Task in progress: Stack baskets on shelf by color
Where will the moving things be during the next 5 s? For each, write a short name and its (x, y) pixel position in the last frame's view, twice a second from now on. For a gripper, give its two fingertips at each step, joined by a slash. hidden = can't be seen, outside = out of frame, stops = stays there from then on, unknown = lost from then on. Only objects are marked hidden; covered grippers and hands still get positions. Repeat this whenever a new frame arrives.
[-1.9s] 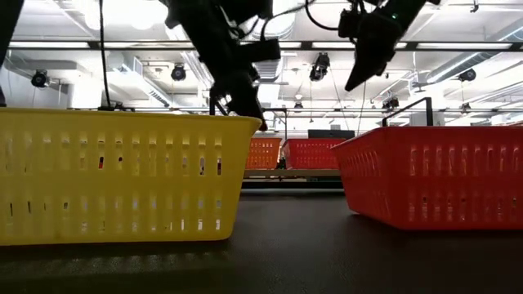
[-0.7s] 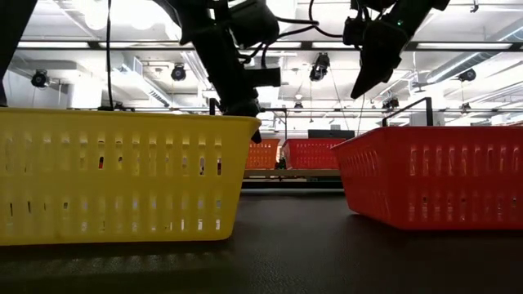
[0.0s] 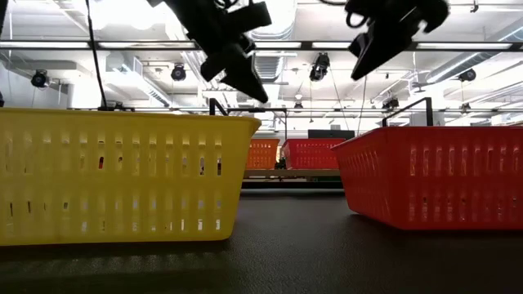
red plastic basket: (445, 176) (445, 176) (445, 176) (444, 174) (424, 141) (357, 61) (320, 72) (316, 105) (312, 117) (315, 125) (314, 134)
left gripper: (266, 102)/(261, 100) (272, 80)/(269, 78) (275, 75)/(273, 72) (280, 68)/(278, 65) (278, 64)/(275, 61) (258, 36)/(257, 32) (233, 30)/(233, 25) (225, 22)/(225, 16) (224, 24)/(224, 19) (221, 27)/(221, 21) (216, 26)/(216, 21)
right gripper: (351, 78)/(355, 80) (390, 60)/(394, 61) (497, 90)/(499, 81) (518, 143)/(521, 137) (505, 102)/(508, 98) (402, 37)/(404, 33) (322, 59)/(323, 56) (318, 94)/(320, 91) (314, 109)/(315, 106) (316, 118)/(318, 114) (314, 121)/(316, 118)

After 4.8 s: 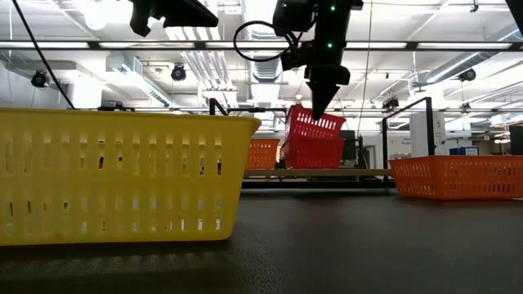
red plastic basket: (314, 128) (313, 145) (313, 151) stops
yellow plastic basket: hidden hidden hidden hidden hidden hidden hidden hidden hidden (164, 116) (189, 87)
left gripper: (217, 26)/(216, 21) (216, 27)/(216, 22) (215, 30)/(214, 25) (202, 48)/(202, 44) (182, 83)/(186, 79) (161, 124)/(171, 119) (141, 165)/(156, 159) (141, 169)/(147, 166) (144, 147)/(149, 144) (157, 100)/(161, 97) (174, 69)/(179, 66)
right gripper: (315, 121)/(317, 118) (313, 121)/(315, 118) (317, 103)/(319, 99) (312, 76)/(314, 72) (310, 70)/(311, 67) (316, 78)/(316, 74) (323, 85)/(321, 81) (323, 85)/(321, 81) (323, 85)/(321, 81) (326, 87)/(324, 82) (348, 92)/(344, 88)

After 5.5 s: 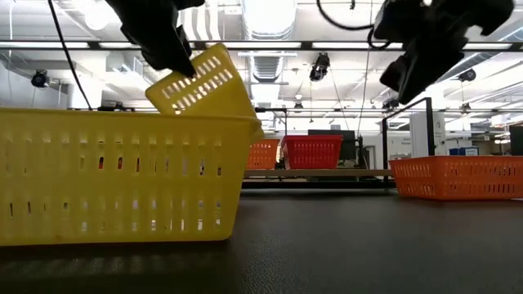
yellow plastic basket: (207, 97) (212, 131) (217, 164) (219, 177) (219, 177) (219, 177) (220, 174) (239, 147) (320, 80) (365, 107) (372, 128)
left gripper: (191, 77)/(196, 73) (193, 114)/(201, 108) (195, 150)/(206, 142) (202, 137)/(211, 130) (206, 93)/(211, 89) (189, 69)/(193, 64) (174, 59)/(178, 55) (174, 53)/(178, 48) (181, 39)/(184, 34) (187, 29)/(189, 25) (189, 26)/(191, 21)
right gripper: (403, 104)/(381, 80) (397, 97)/(375, 78) (392, 89)/(370, 77) (378, 86)/(351, 72) (339, 89)/(311, 73) (243, 117)/(233, 108) (229, 164)/(220, 159) (247, 136)/(244, 132) (329, 73)/(327, 70) (370, 102)/(369, 98) (378, 123)/(376, 117)

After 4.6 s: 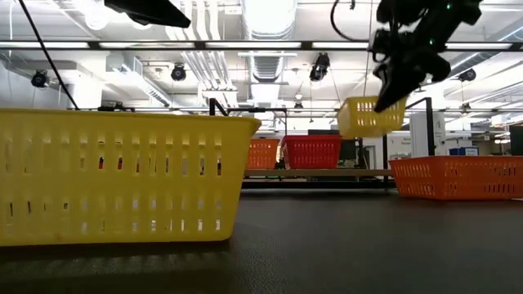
yellow plastic basket: (372, 117) (372, 130) (372, 144) (373, 154) stops
left gripper: (188, 28)/(190, 23) (189, 26)/(192, 21) (191, 24)/(193, 18) (192, 23)/(194, 18) (191, 30)/(193, 25) (189, 48)/(192, 43) (177, 96)/(181, 92) (112, 156)/(136, 152) (110, 163)/(135, 159) (115, 170)/(128, 167) (117, 171)/(123, 168)
right gripper: (377, 113)/(375, 109) (378, 126)/(376, 120) (380, 140)/(376, 131) (378, 144)/(375, 135) (367, 116)/(365, 113) (356, 103)/(353, 99) (332, 89)/(329, 85) (328, 70)/(326, 66) (332, 75)/(328, 72) stops

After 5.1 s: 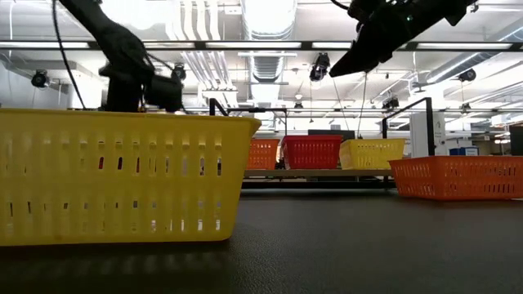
red plastic basket: hidden hidden (212, 29) (216, 26) (221, 20) (222, 30) (221, 36) (234, 41) (286, 62) (313, 88) (312, 117)
left gripper: (117, 171)/(122, 168) (149, 114)/(152, 110) (180, 57)/(183, 53) (187, 24)/(190, 19) (178, 7)/(181, 2) (179, 20)/(183, 14) (179, 25)/(186, 14) (182, 16)/(195, 0) (192, 0)/(200, 0) outside outside
right gripper: (332, 78)/(329, 73) (329, 73)/(327, 68) (327, 68)/(325, 63) (328, 43)/(320, 38) (330, 6)/(315, 0) (299, 14)/(286, 0) (277, 12)/(272, 0) (277, 15)/(276, 10) (305, 43)/(304, 38) (312, 82)/(310, 78) (306, 113)/(305, 109)

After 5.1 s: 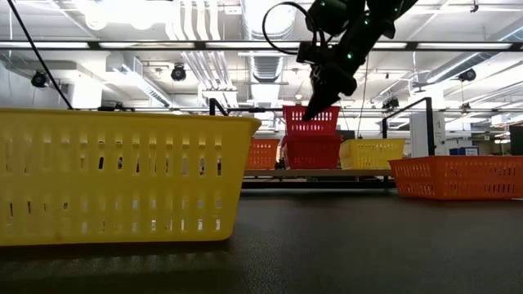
red plastic basket: (311, 125) (312, 130) (312, 130) (312, 135) (312, 142) (311, 148) stops
orange plastic basket: (460, 177) (460, 177) (460, 177) (460, 177) (460, 177) (460, 177) (460, 177) (460, 177) (460, 177) (450, 177) (401, 138)
left gripper: outside outside outside outside outside (223, 8)/(219, 1) (227, 32)/(217, 15) (229, 26)/(220, 12) (223, 13)/(216, 4) stops
right gripper: (305, 122)/(303, 118) (306, 126)/(305, 122) (306, 126)/(305, 122) (314, 110)/(312, 105) (322, 91)/(320, 87) (334, 75)/(330, 69) (400, 93)/(380, 62) (430, 129)/(425, 118) (412, 160)/(419, 153) (402, 175)/(409, 171) (410, 129)/(414, 125)

